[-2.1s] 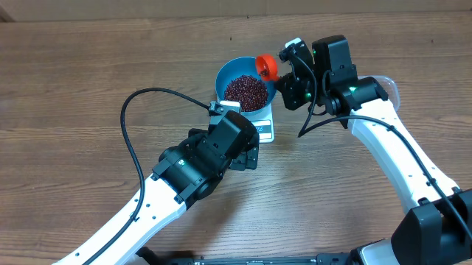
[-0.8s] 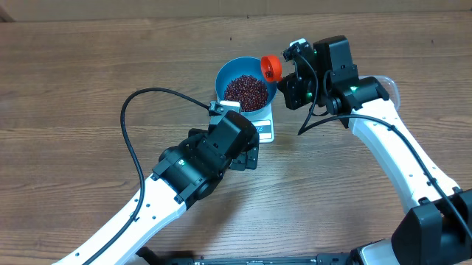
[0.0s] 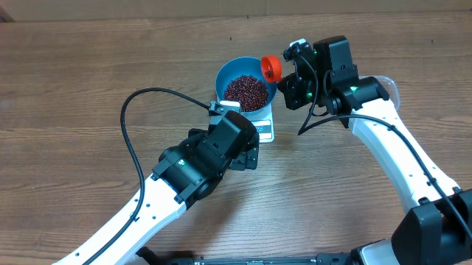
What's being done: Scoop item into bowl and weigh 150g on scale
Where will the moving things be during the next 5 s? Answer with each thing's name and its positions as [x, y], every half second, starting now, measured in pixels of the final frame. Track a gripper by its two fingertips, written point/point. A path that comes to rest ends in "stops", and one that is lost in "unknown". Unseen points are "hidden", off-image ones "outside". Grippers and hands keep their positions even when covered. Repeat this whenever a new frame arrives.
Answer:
red scoop with blue handle: [274, 72] [274, 74] [274, 73] [275, 72] [277, 72] [271, 75] [270, 76] [269, 77] [270, 77] [294, 69] [302, 69]
robot's right gripper: [281, 86]/[281, 86] [281, 87]/[281, 87] [280, 85]/[280, 85] [277, 85]/[277, 85] [281, 85]/[281, 85] [278, 88]/[278, 88] [279, 89]/[279, 89] [278, 91]/[278, 91] [278, 91]/[278, 91] [299, 82]/[299, 82] [308, 81]/[308, 81]

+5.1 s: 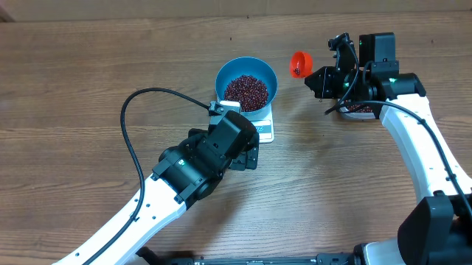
red scoop with blue handle: [304, 69] [291, 74] [273, 78] [269, 79] [266, 81] [265, 84] stops
robot's right gripper: [308, 81]/[308, 81] [291, 91]/[291, 91] [278, 95]/[278, 95] [278, 92]/[278, 92] [274, 94]/[274, 94] [275, 94]/[275, 94] [275, 94]/[275, 94] [275, 94]/[275, 94] [275, 96]/[275, 96] stops

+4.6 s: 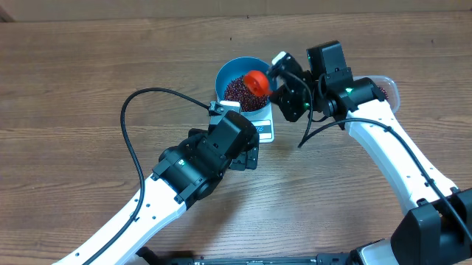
red scoop with blue handle: [263, 86] [266, 85] [269, 84] [257, 82] [252, 81] [255, 85] [246, 96] [244, 89] [244, 83] [247, 78] [259, 81]
robot's right gripper: [272, 98]/[272, 98] [272, 97]/[272, 97] [273, 96]/[273, 96] [263, 97]/[263, 97] [257, 95]/[257, 95] [261, 99]/[261, 99] [250, 110]/[250, 110] [245, 92]/[245, 92] [249, 93]/[249, 93] [254, 91]/[254, 91] [267, 92]/[267, 92]

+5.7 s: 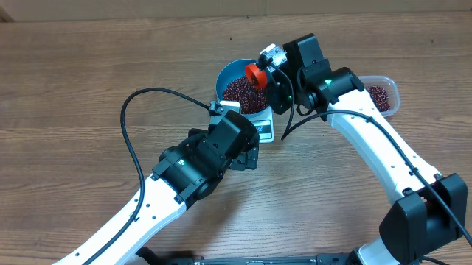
red scoop with blue handle: [260, 79] [261, 81] [258, 83] [256, 85] [255, 85] [313, 72] [382, 76] [386, 78] hidden [361, 106] [361, 106]
robot's right gripper: [269, 91]/[269, 91] [269, 94]/[269, 94] [265, 95]/[265, 95] [263, 97]/[263, 97] [261, 98]/[261, 98] [323, 79]/[323, 79] [385, 92]/[385, 92] [391, 95]/[391, 95] [367, 100]/[367, 100] [347, 100]/[368, 116] [344, 116]/[382, 126]

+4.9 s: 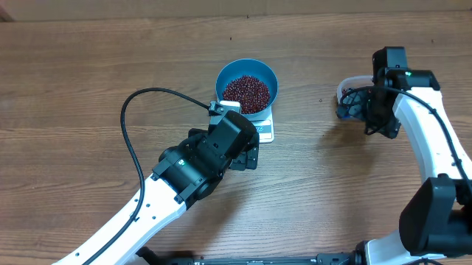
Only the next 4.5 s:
robot's left gripper: [210, 138]/[250, 142] [210, 138]/[250, 142] [210, 138]/[250, 142] [210, 138]/[250, 142] [210, 138]/[250, 142] [210, 138]/[250, 142] [210, 138]/[250, 142] [210, 138]/[250, 142] [211, 145]/[249, 150] [209, 148]/[246, 152]
robot's right gripper: [342, 115]/[377, 129] [370, 98]/[416, 102] stops

